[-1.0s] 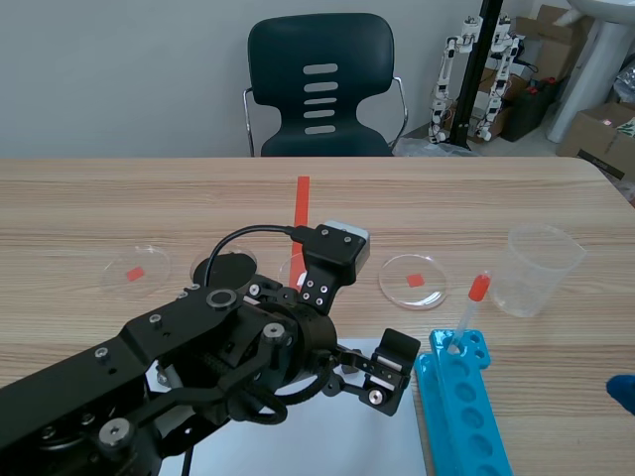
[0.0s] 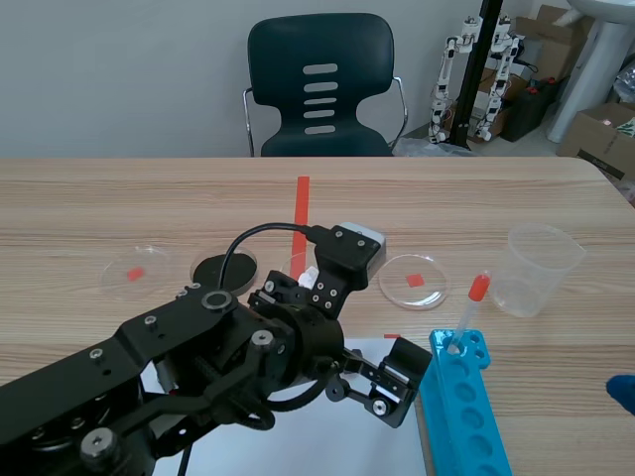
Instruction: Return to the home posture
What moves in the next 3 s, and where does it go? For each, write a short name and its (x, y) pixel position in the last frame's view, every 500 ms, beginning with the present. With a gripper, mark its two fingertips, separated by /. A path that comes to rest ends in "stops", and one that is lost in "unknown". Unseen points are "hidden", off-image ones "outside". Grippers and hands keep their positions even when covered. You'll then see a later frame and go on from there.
robot's left gripper: (326, 319)/(401, 357) (257, 290)/(325, 350) (147, 328)/(217, 413) (76, 348)/(144, 448) (70, 348)/(139, 449) stops

